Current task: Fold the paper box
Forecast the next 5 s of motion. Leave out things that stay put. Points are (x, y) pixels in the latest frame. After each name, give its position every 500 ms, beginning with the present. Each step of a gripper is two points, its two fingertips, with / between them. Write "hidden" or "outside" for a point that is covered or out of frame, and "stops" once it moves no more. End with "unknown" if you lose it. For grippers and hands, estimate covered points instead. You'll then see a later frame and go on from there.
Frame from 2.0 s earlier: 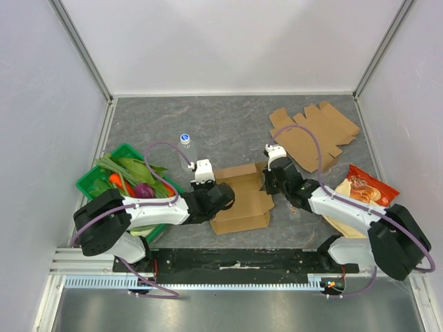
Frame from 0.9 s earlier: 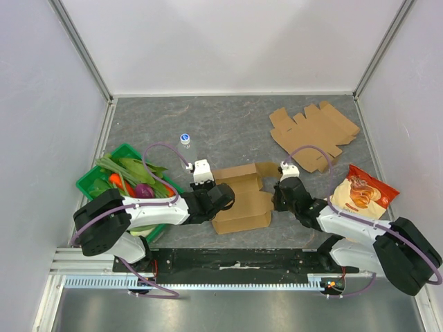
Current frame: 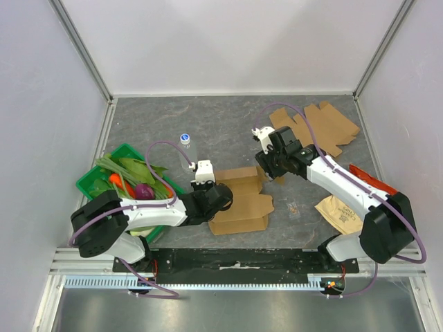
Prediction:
robot's right gripper: (267, 174)/(278, 166) (269, 173)/(274, 169) (263, 177)/(263, 177) (259, 181)/(266, 180) (267, 170)/(282, 166) (274, 177)/(285, 173) (259, 184)/(269, 178) (252, 190)/(262, 183) (250, 184)/(263, 176) (283, 163)/(299, 163) (267, 185)/(278, 181)

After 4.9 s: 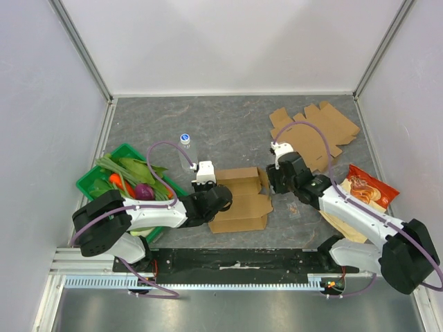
brown cardboard box: (239, 200) (239, 200) (241, 199) (241, 198) (238, 198) (238, 198) (240, 198) (242, 198) (238, 195) (235, 191) (237, 196)
robot's left gripper: (210, 184)/(210, 184) (210, 184)/(210, 184) (210, 184)/(210, 184) (212, 183)/(212, 183) (212, 183)/(212, 183) (213, 183)/(213, 183) (212, 184)/(212, 184) (214, 185)/(214, 185) (207, 201)/(225, 206) (243, 211)/(253, 234) (250, 207)/(251, 210)
robot's right gripper: (270, 184)/(282, 180) (257, 187)/(267, 181) (254, 181)/(263, 175) (253, 176)/(257, 174) (259, 176)/(259, 176) (251, 179)/(270, 177) (263, 195)/(284, 193) (269, 214)/(271, 213) (265, 210)/(265, 210) (267, 201)/(267, 201) (265, 192)/(277, 195)

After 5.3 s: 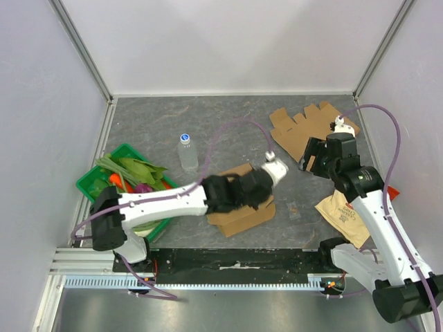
brown cardboard box: (239, 201) (239, 200) (237, 198) (240, 191) (244, 188) (240, 194) (242, 198) (247, 190) (251, 181) (251, 178) (252, 177)
small clear plastic packet: (293, 209) (293, 209) hidden hidden (293, 209) (293, 209) (290, 208) (284, 206) (277, 203) (255, 189) (239, 179)
robot's left gripper: (260, 192)/(260, 192) (262, 210)/(270, 221) (254, 214)/(263, 229) (250, 204)/(256, 218) (260, 203)/(260, 203) (250, 168)/(250, 168) (249, 167)/(249, 167) (240, 161)/(240, 161) (246, 154)/(246, 154) stops
robot's right gripper: (300, 162)/(322, 167) (280, 195)/(296, 197) (271, 210)/(272, 210) (268, 202)/(268, 202) (283, 173)/(302, 178) (295, 189)/(313, 192) (283, 205)/(298, 206) (293, 204)/(293, 204) (279, 194)/(279, 194) (253, 183)/(255, 182) (262, 169)/(279, 162)

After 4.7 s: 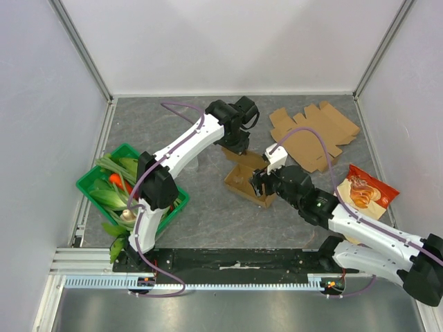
brown cardboard box: (251, 177) (252, 177) (249, 176) (260, 190) (255, 184) (247, 176) (244, 178) (244, 182) (250, 183) (252, 180) (252, 179)
small clear plastic packet: (239, 180) (239, 179) (237, 177) (256, 212) (246, 206) (230, 194) (226, 197) (226, 200) (228, 198) (229, 195) (230, 192)
robot's left gripper: (244, 154)/(244, 154) (244, 155)/(244, 155) (240, 155)/(240, 155) (213, 177)/(233, 170) (218, 180)/(234, 189) (210, 168)/(229, 175) (207, 163)/(225, 173) (210, 152)/(225, 165) (219, 150)/(231, 163) (221, 157)/(233, 171) (227, 145)/(238, 160)
robot's right gripper: (250, 178)/(264, 169) (265, 169)/(284, 162) (274, 167)/(278, 166) (284, 165)/(284, 165) (279, 166)/(279, 166) (276, 167)/(276, 167) (274, 173)/(274, 173) (274, 179)/(274, 179) (273, 182)/(287, 177) (273, 182)/(276, 181) (275, 181)/(275, 181)

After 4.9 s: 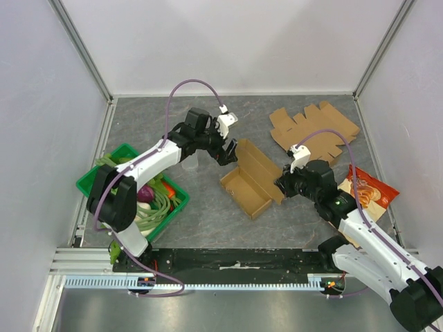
brown cardboard box: (253, 178) (250, 180) (249, 179) (249, 184) (245, 185) (240, 185) (240, 183) (244, 174) (246, 169) (245, 172) (243, 175)
small clear plastic packet: (230, 192) (228, 193) (227, 194) (226, 202) (222, 203) (216, 201) (217, 201) (226, 193) hidden hidden hidden
robot's left gripper: (226, 145)/(237, 159) (239, 149)/(245, 161) (234, 162)/(237, 169) (231, 164)/(231, 164) (222, 168)/(222, 168) (221, 166)/(221, 166) (221, 167)/(221, 167) (224, 157)/(224, 157) (226, 159)/(226, 159) (226, 170)/(226, 170) (219, 173)/(219, 173)
robot's right gripper: (275, 181)/(275, 181) (273, 181)/(273, 181) (272, 176)/(272, 176) (268, 175)/(278, 172) (273, 176)/(286, 173) (269, 181)/(277, 179) (268, 190)/(269, 189) (275, 169)/(275, 169) (274, 168)/(274, 168) (274, 178)/(274, 178) (267, 178)/(281, 178)

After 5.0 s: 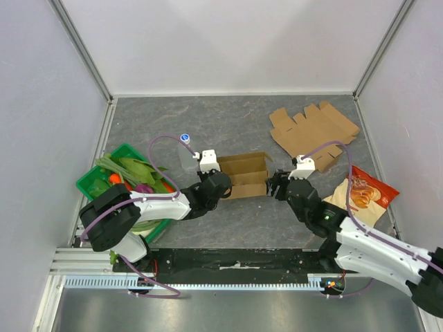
brown cardboard box: (243, 176) (243, 177) (244, 178) (244, 181) (238, 189) (233, 196) (232, 199) (233, 197) (238, 195) stops
robot's left gripper: (219, 173)/(219, 173) (217, 172)/(217, 172) (217, 173)/(217, 173) (217, 173)/(217, 173) (204, 180)/(218, 179) (213, 201)/(215, 202) (222, 210)/(223, 211) (216, 214)/(220, 215) (218, 185)/(220, 185) (233, 191)/(234, 191) (218, 181)/(230, 182)
robot's right gripper: (267, 179)/(282, 179) (257, 155)/(280, 151) (243, 160)/(251, 149) (234, 164)/(237, 158) (237, 169)/(237, 169) (231, 176)/(231, 176) (226, 185)/(226, 185) (225, 197)/(225, 197) (232, 216)/(240, 205) (258, 186)/(265, 184) (261, 194)/(270, 193)

